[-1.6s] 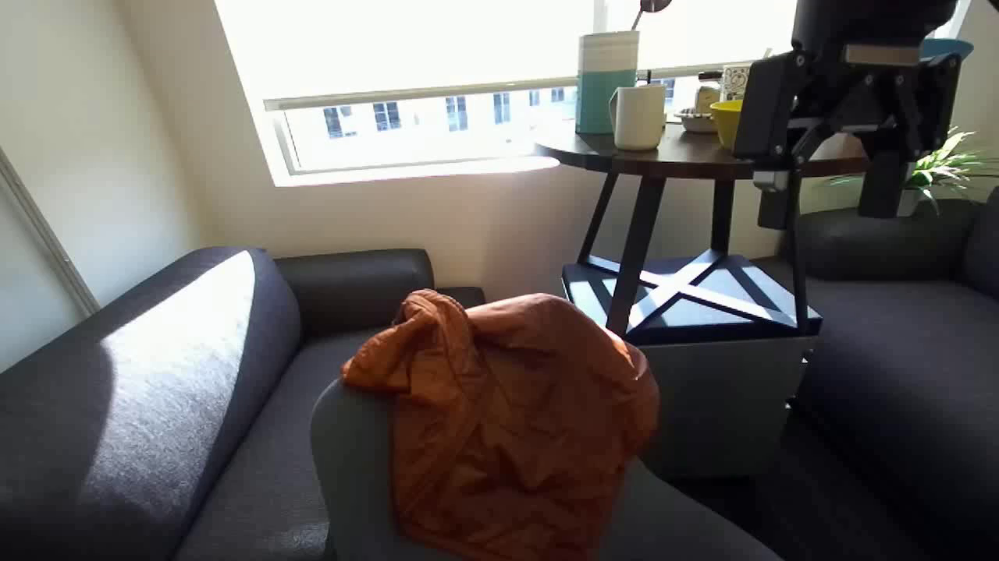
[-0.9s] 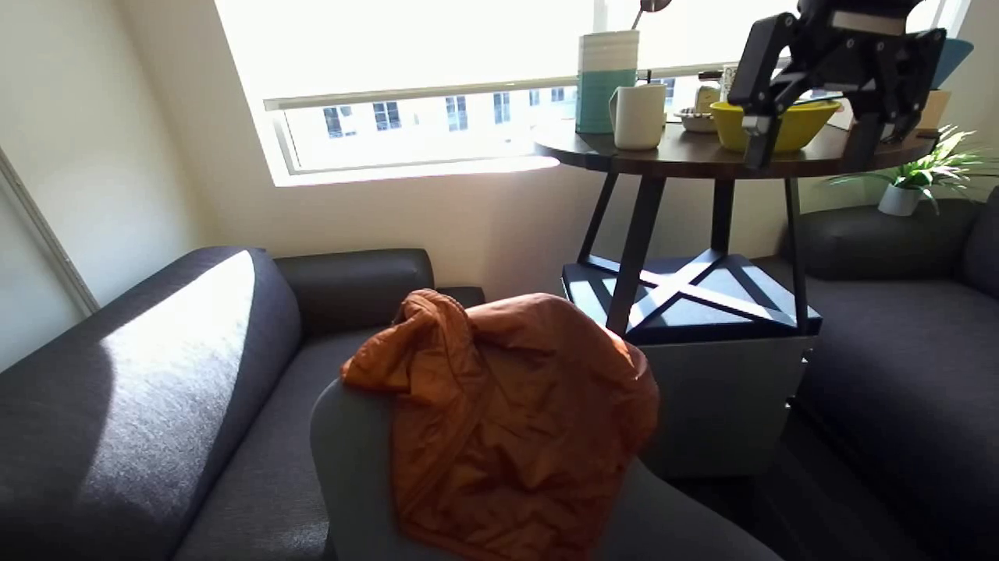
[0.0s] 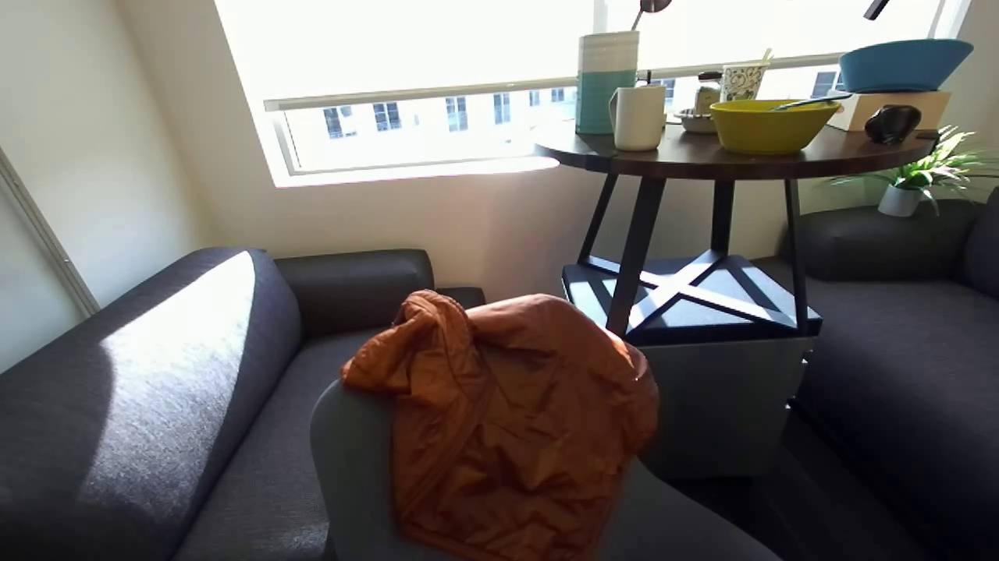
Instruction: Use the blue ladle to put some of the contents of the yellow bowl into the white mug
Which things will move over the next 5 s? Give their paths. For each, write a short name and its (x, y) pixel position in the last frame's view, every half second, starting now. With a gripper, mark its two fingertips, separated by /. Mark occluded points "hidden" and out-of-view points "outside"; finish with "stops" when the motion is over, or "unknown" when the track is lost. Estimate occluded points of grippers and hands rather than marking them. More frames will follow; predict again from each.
gripper: (865, 18)/outside (872, 29)/(799, 6) (893, 62)/(840, 19) (883, 64)/(835, 18) (891, 74)/(853, 25) (874, 89)/(840, 40) (855, 115)/(824, 69) (848, 123)/(820, 77) (844, 121)/(819, 74) (835, 122)/(820, 69) (825, 126)/(815, 75)

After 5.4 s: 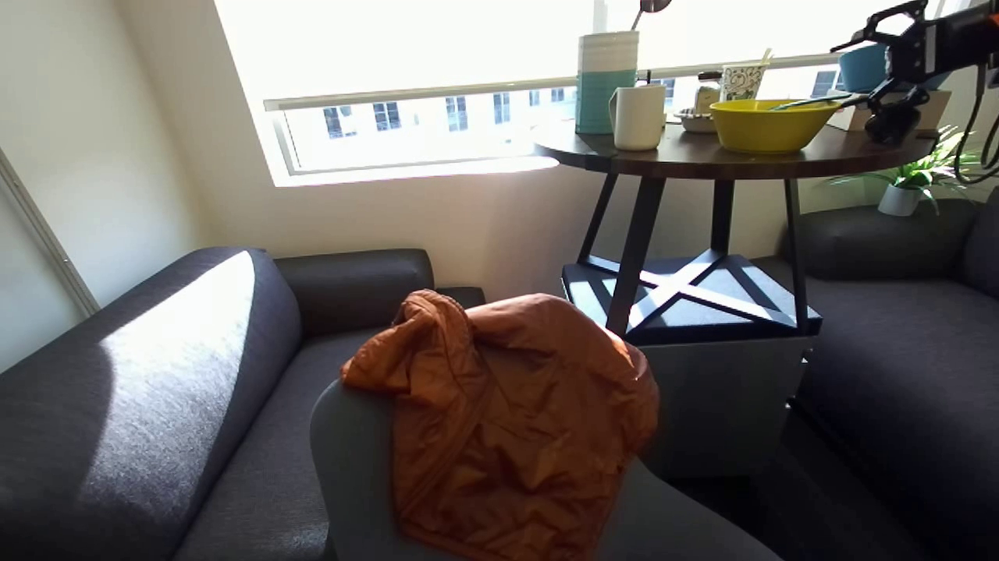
blue ladle: (790, 114) (789, 114) (784, 112) (783, 104) (797, 79) (834, 6) (799, 2) (805, 18) (801, 35) (799, 41) (797, 45)
gripper: (834, 109)/(829, 58) (836, 105)/(832, 51) (826, 102)/(824, 65) (821, 89)/(821, 82) (828, 79)/(827, 73) outside outside outside outside (841, 1)/outside (828, 2)/(826, 2)

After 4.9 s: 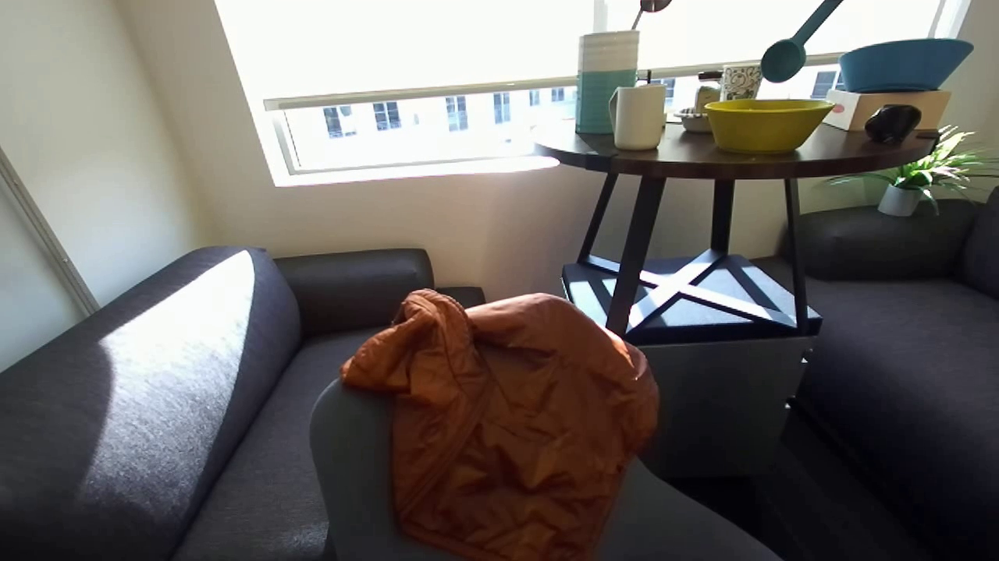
blue ladle: (798, 39) (795, 61) (798, 68) (802, 74) (812, 81) (817, 89) (816, 94) (813, 99) (813, 102) stops
gripper: outside (823, 19)/(822, 19) (823, 41)/(822, 42) (820, 40)/(818, 42) (829, 43)/(827, 45) (832, 58)/(831, 60) (838, 60)/(836, 61) (850, 72)/(847, 71) (850, 82)/(847, 82) (852, 94)/(849, 92) (844, 101)/(841, 98)

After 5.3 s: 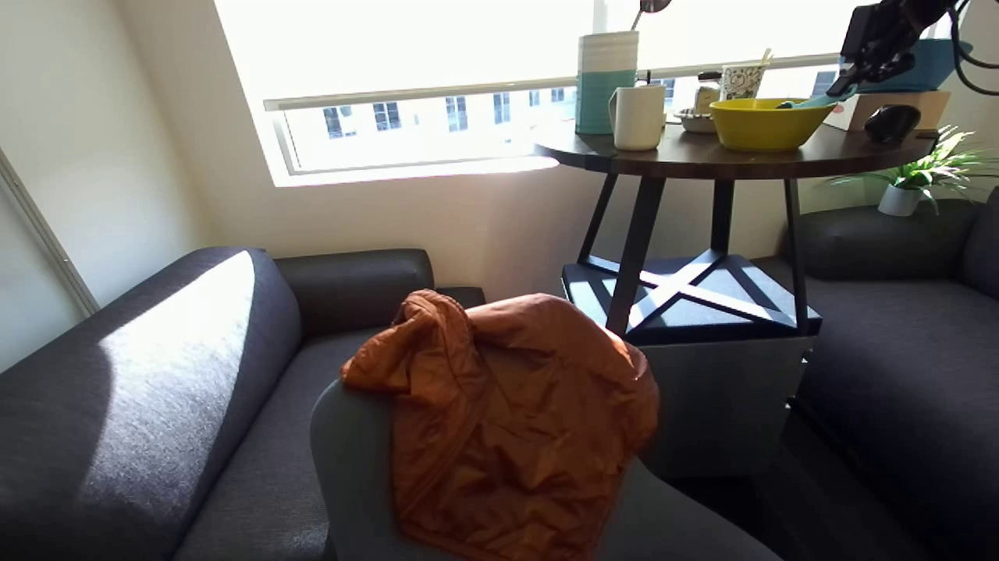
blue ladle: (805, 106) (796, 104) (785, 97) (781, 68) (778, 34) (773, 3) (739, 0) (723, 1) (711, 17) (692, 46) (686, 51)
small colourful candies: hidden hidden hidden hidden hidden hidden hidden hidden (684, 25) (667, 56) (661, 60)
gripper: (838, 102)/(836, 99) (827, 102)/(824, 98) (816, 94)/(814, 90) (816, 74)/(815, 69) (826, 36)/(825, 30) outside outside outside (738, 14)/(738, 8) (721, 39)/(720, 34) (716, 47)/(715, 42)

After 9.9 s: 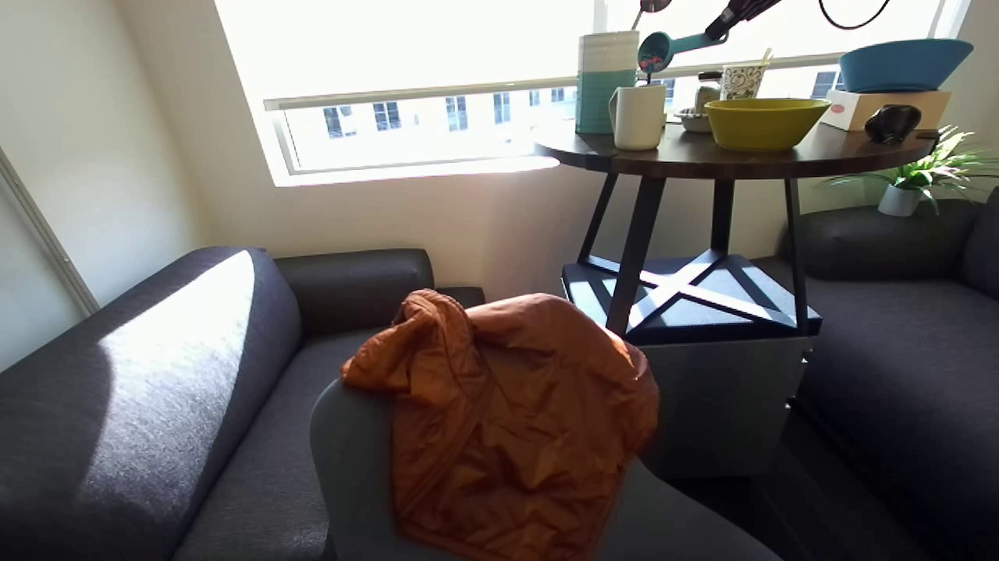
blue ladle: (676, 47) (674, 52) (672, 53) (671, 54) (671, 53) (672, 50) (673, 48) (672, 46) (668, 45) (683, 37) (730, 3)
gripper: (711, 40)/(710, 39) (709, 45)/(707, 45) (704, 45)/(703, 44) (705, 49)/(703, 49) (705, 47)/(703, 48) (705, 44)/(704, 45) (710, 43)/(709, 44) (707, 41)/(706, 43) (703, 35)/(702, 37) (708, 45)/(707, 46) outside

